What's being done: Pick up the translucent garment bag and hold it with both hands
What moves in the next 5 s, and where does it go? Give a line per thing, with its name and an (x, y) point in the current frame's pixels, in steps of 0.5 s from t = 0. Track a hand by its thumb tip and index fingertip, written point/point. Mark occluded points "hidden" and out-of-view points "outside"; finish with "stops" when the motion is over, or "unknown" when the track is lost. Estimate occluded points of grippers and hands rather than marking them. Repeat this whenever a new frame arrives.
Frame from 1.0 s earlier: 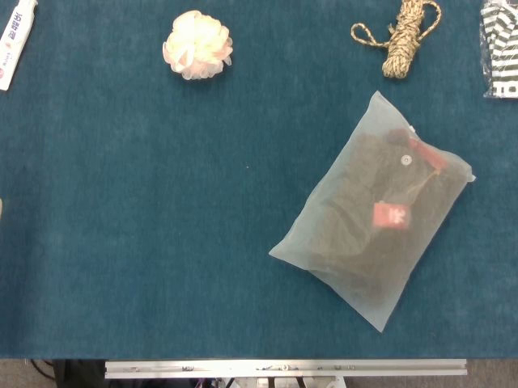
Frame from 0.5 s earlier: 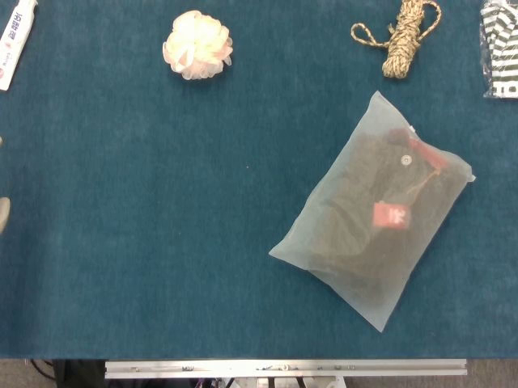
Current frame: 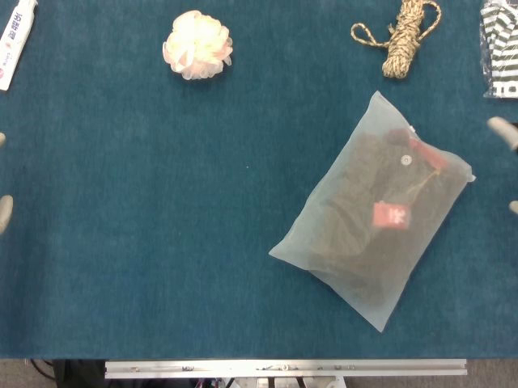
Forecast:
translucent garment bag: (375, 212) (375, 212) (372, 211) (367, 208) (370, 200) (377, 185) (373, 165) (347, 142) (307, 124) (268, 114) (240, 110)
left robot hand: (9, 198)/(3, 137) (0, 205)/(0, 145) outside outside outside (0, 198)/(0, 139) (5, 192)/(6, 133) (32, 193)/(35, 133) (83, 204)/(86, 141) (134, 203)/(136, 145) (180, 186)/(172, 145)
right robot hand: (512, 206)/(490, 122) (467, 212)/(414, 153) (428, 193)/(380, 154) (406, 182)/(371, 154) (412, 170)/(396, 152) (433, 161)/(424, 147) (434, 147)/(427, 133) (411, 125)/(405, 112) (374, 104)/(368, 90) (338, 92)/(331, 78) (308, 82)/(301, 68)

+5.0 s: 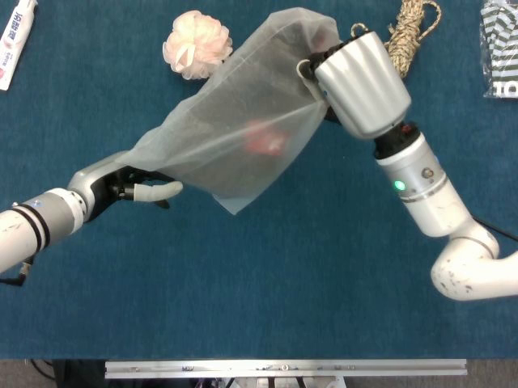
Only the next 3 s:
translucent garment bag: (240, 110) (227, 103) (219, 101) (212, 101) (211, 102) (207, 111) (201, 95)
left robot hand: (180, 186)/(172, 145) (194, 175)/(186, 141) (188, 175)/(179, 138) (189, 182)/(181, 140) (191, 178)/(183, 140) (189, 174)/(178, 141) (159, 154)/(146, 122)
right robot hand: (308, 82)/(301, 68) (289, 75)/(282, 60) (282, 73)/(276, 58) (271, 76)/(265, 61) (269, 78)/(263, 63) (262, 92)/(256, 78) (282, 122)/(273, 91)

